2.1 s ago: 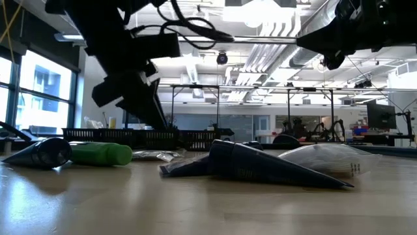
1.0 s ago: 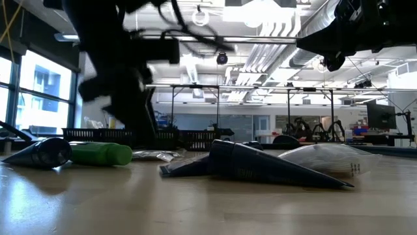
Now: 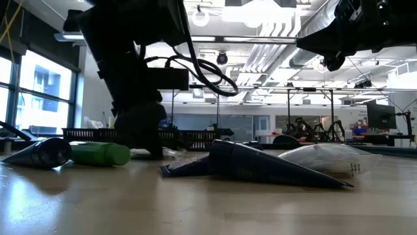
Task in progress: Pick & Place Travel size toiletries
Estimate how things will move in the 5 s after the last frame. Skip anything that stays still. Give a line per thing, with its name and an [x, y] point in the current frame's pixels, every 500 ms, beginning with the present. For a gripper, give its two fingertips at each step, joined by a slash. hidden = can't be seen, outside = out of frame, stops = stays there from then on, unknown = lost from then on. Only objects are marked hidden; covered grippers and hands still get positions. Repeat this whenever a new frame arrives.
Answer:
small clear plastic packet: [154, 153] [153, 148] [159, 137] [166, 127] [145, 101] [137, 89] [137, 86] [137, 110] [134, 114] [136, 119] [136, 123]
robot's left gripper: [147, 164]/[147, 167] [154, 157]/[154, 157] [172, 126]/[172, 126] [175, 122]/[175, 122] [151, 98]/[151, 98] [143, 67]/[143, 67] [143, 78]/[143, 78] [144, 103]/[144, 103] [140, 107]/[140, 107] [140, 109]/[140, 109] [141, 119]/[141, 119]

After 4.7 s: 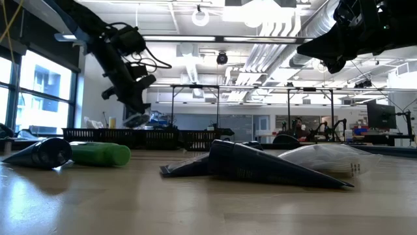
robot's left gripper: [142, 113]/[142, 113] [141, 119]/[141, 119] [141, 119]/[141, 119] [141, 119]/[141, 119] [140, 119]/[143, 119] [154, 107]/[157, 106] [162, 105]/[162, 105] [188, 87]/[188, 86] [203, 58]/[203, 57] [203, 58]/[203, 57] [208, 49]/[209, 48]

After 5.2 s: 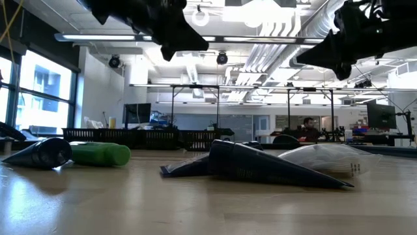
robot's left gripper: [209, 49]/[209, 47] [168, 45]/[167, 44] [126, 30]/[125, 29] [109, 34]/[108, 33] [107, 42]/[106, 41] stops
robot's right gripper: [297, 59]/[297, 59] [297, 59]/[297, 59] [296, 57]/[296, 57] [296, 57]/[296, 57] [292, 40]/[292, 40] [260, 43]/[260, 43] [244, 56]/[244, 56] [235, 61]/[235, 61] [243, 82]/[237, 94] [245, 127]/[236, 132] [249, 137]/[239, 140]

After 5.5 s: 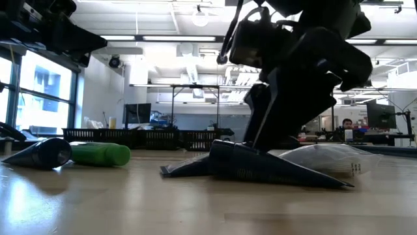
dark blue squeeze tube: [215, 161] [215, 161] [214, 160] [214, 160] [212, 116] [207, 72] [205, 62] [208, 77] [208, 96] [209, 112] [210, 121]
robot's right gripper: [252, 150]/[242, 150] [248, 160]/[238, 158] [246, 160]/[240, 159] [246, 160]/[241, 159] [238, 132]/[234, 134] [213, 70]/[215, 74] [203, 62]/[209, 64] [206, 77]/[212, 80] [206, 101]/[212, 103] [211, 119]/[217, 121] [211, 120]/[218, 122]

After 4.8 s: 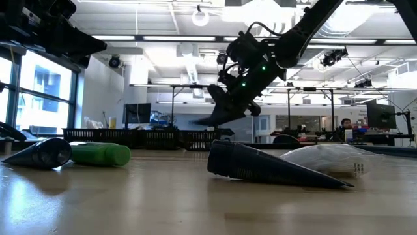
robot's left gripper: [106, 47]/[105, 46] [106, 47]/[105, 46] [106, 47]/[105, 46] [106, 47]/[105, 46] [109, 49]/[108, 48] [110, 50]/[109, 49] [110, 51]/[109, 50] stops
robot's right gripper: [211, 120]/[218, 122] [206, 105]/[212, 107] [188, 63]/[191, 67] [181, 49]/[183, 52] [182, 50]/[183, 53] [194, 69]/[196, 72] [233, 96]/[234, 99] [222, 92]/[223, 95] [219, 81]/[220, 83] [250, 71]/[250, 71] [290, 88]/[290, 89]

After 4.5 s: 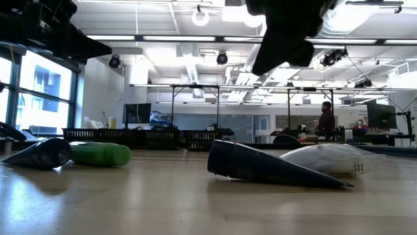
white item in clear plastic pouch: [332, 161] [332, 161] [332, 161] [332, 161] [332, 161] [332, 161] [325, 161] [312, 160] [302, 159] [284, 146] [248, 101]
robot's right gripper: [253, 72]/[253, 72] [293, 89]/[294, 90] [295, 89]/[312, 99] [296, 85]/[327, 102] [328, 122]/[369, 142] [322, 143]/[362, 168] [301, 146]/[338, 173] [303, 149]/[327, 168] [311, 156]/[314, 159] [303, 147]/[303, 148] [275, 88]/[275, 88]

